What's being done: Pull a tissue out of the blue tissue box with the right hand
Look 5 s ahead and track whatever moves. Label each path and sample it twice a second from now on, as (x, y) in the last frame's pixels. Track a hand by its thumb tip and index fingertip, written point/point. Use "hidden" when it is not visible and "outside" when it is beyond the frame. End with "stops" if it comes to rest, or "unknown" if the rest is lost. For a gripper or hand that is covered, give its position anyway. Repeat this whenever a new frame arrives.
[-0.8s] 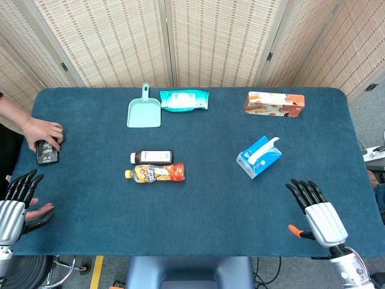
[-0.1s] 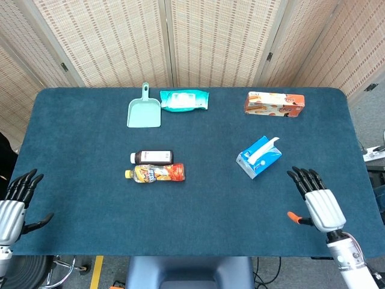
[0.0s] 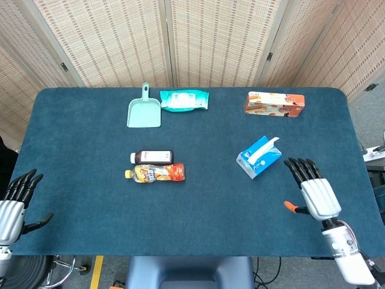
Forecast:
white tissue: (263, 150) (263, 150) (262, 152) (262, 156) (262, 158) (267, 156) (268, 188) (273, 215) (277, 220) (279, 223) (276, 230)
left robot hand: (53, 214)/(43, 175) (51, 214)/(41, 175) (49, 214)/(38, 175) (48, 214)/(36, 175) (47, 214)/(35, 175) (46, 215)/(34, 175) (47, 215)/(34, 176) (49, 216)/(37, 177) (51, 217)/(41, 178) stops
right robot hand: (285, 202)/(285, 161) (273, 182)/(270, 143) (265, 169)/(263, 134) (264, 165)/(263, 145) (265, 163)/(264, 154) (270, 164)/(271, 154) (281, 198)/(280, 187) (287, 220)/(286, 210) (293, 223)/(287, 179) (297, 227)/(289, 181) (294, 228)/(284, 186)

